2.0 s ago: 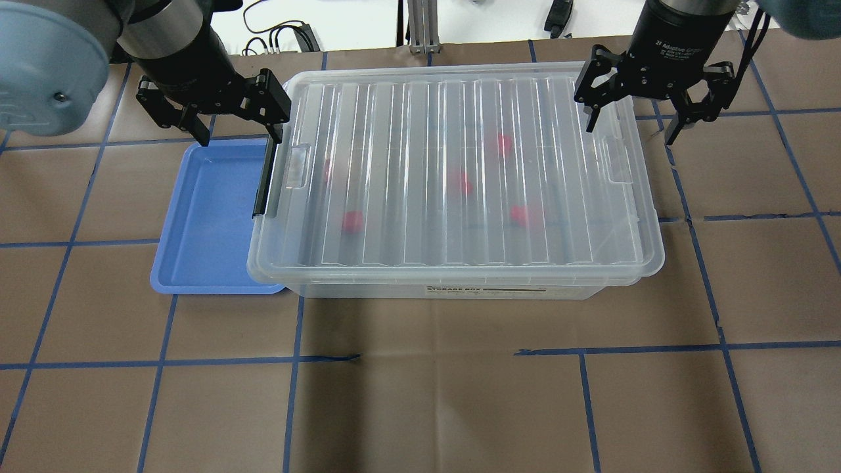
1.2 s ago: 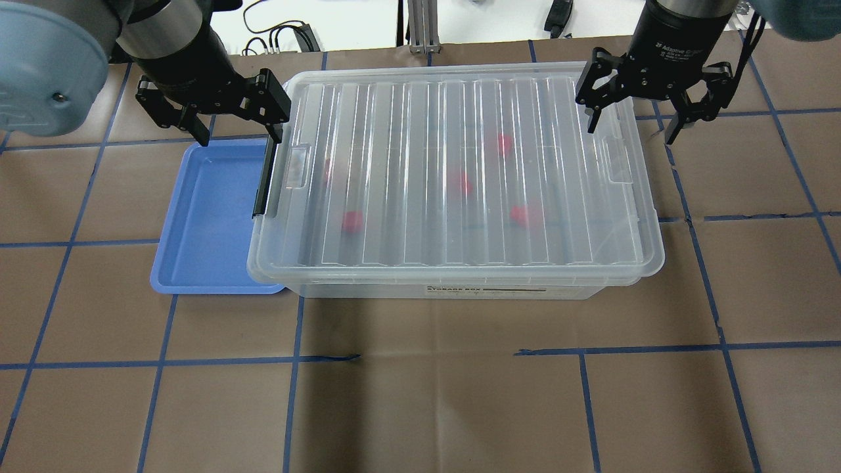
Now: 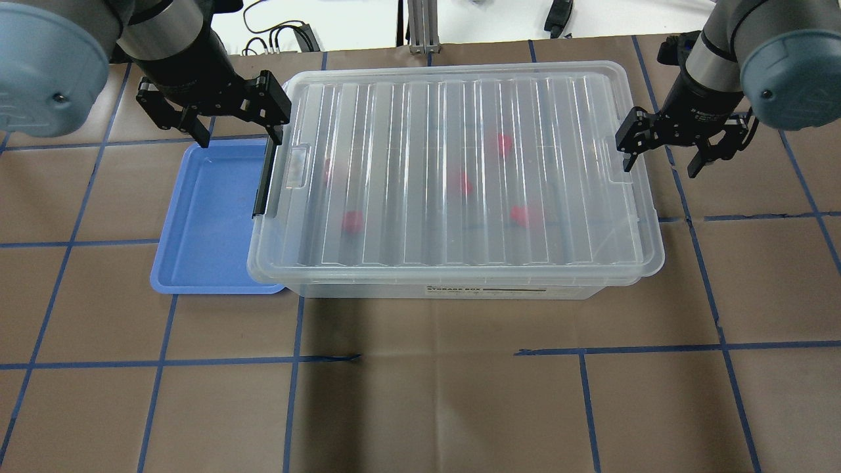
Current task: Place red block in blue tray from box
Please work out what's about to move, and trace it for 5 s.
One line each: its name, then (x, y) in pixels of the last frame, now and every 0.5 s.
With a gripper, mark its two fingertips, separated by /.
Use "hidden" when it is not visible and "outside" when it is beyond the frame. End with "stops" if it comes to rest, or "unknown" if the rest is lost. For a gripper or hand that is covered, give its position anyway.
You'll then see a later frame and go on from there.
clear plastic box lid: (457, 167) (457, 167) (479, 167) (520, 167) (567, 167) (590, 168) stops
robot's left gripper: (211, 143)/(278, 139) (211, 143)/(278, 140) (211, 143)/(278, 140) (211, 142)/(277, 142) (221, 135)/(276, 157) (252, 132)/(279, 174) (279, 142)/(286, 190) (310, 155)/(312, 199) (331, 173)/(333, 213) (346, 188)/(347, 226) (355, 200)/(356, 235)
robot's right gripper: (629, 167)/(688, 173) (631, 179)/(689, 184) (650, 187)/(708, 187) (693, 185)/(749, 182) (740, 186)/(798, 180) (771, 187)/(831, 181) (794, 158)/outside (746, 107)/(823, 113) (623, 87)/(698, 100) (604, 103)/(677, 115) (603, 111)/(675, 122)

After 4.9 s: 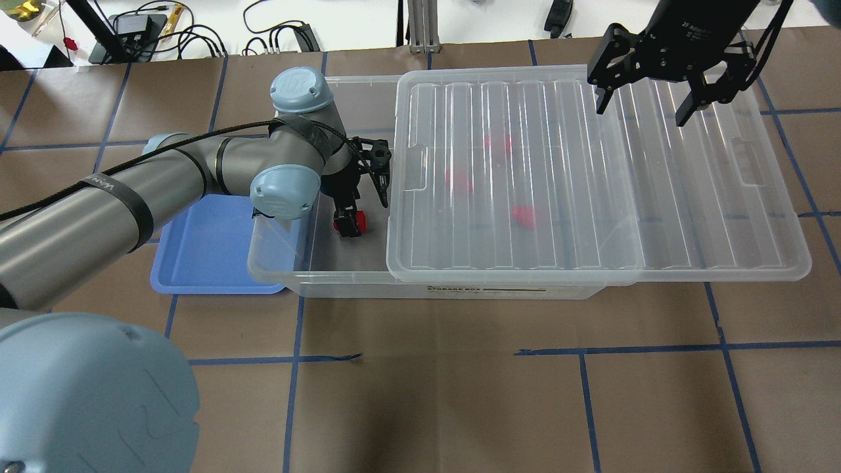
clear plastic box lid: (591, 168) (591, 168) (591, 168) (591, 168) (591, 168) (591, 168) (591, 168) (584, 167) (545, 167) (502, 168) (472, 168)
red block: (350, 222) (348, 216) (342, 195) (314, 164) (252, 155) (216, 187) (225, 211) (232, 218) stops
robot's left gripper: (354, 198)/(355, 234) (355, 209)/(356, 226) (348, 190)/(349, 205) (317, 160)/(318, 177) (255, 152)/(255, 169) (222, 182)/(220, 199) (232, 206)/(229, 222) (240, 214)/(237, 228) (238, 207)/(235, 229) (224, 176)/(218, 213) (230, 141)/(237, 181)
robot's right gripper: (603, 110)/(675, 121) (607, 114)/(681, 124) (608, 115)/(682, 124) (612, 116)/(686, 124) (690, 113)/(763, 113) (796, 137)/outside (813, 179)/outside (780, 180)/(840, 183) (745, 185)/(802, 188) (700, 184)/(758, 187) (661, 178)/(718, 178)

